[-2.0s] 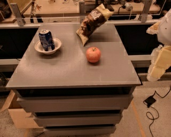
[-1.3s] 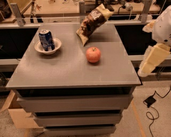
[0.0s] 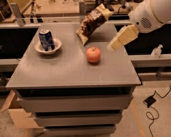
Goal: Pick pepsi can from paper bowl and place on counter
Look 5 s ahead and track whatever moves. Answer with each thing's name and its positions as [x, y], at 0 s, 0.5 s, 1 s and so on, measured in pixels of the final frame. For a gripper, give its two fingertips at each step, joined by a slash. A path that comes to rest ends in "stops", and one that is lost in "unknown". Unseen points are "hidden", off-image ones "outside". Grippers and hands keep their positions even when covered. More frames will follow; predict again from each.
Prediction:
robot gripper: [110, 49]/[112, 42] [96, 42]/[99, 35] [79, 36]/[82, 29] [67, 38]/[71, 31] [58, 40]/[62, 32] [51, 40]/[56, 31] [47, 40]/[51, 31] [42, 44]/[47, 34] [39, 47]/[44, 36] [36, 46]/[41, 35] [36, 44]/[40, 35]

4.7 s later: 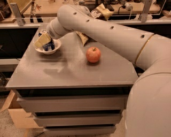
blue Pepsi can: [47, 40] [46, 40] [45, 40] [46, 38] [51, 35] [56, 32] [61, 35] [64, 42] [65, 46] [65, 48] [64, 49]
robot gripper: [35, 46]/[41, 35] [36, 43]/[40, 34] [36, 41]/[40, 34] [38, 38]/[41, 33] [42, 34]/[46, 29] [47, 30]/[50, 25] [51, 33]/[54, 28] [55, 40]/[58, 34] [57, 45]/[59, 39] [56, 48]/[59, 42] [53, 50]/[56, 42]

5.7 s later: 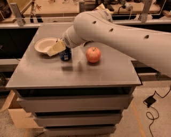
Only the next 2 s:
robot gripper: [49, 53]/[53, 42] [55, 51]/[59, 40] [62, 48]/[65, 38] [72, 45]/[75, 37] [84, 44]/[85, 36]

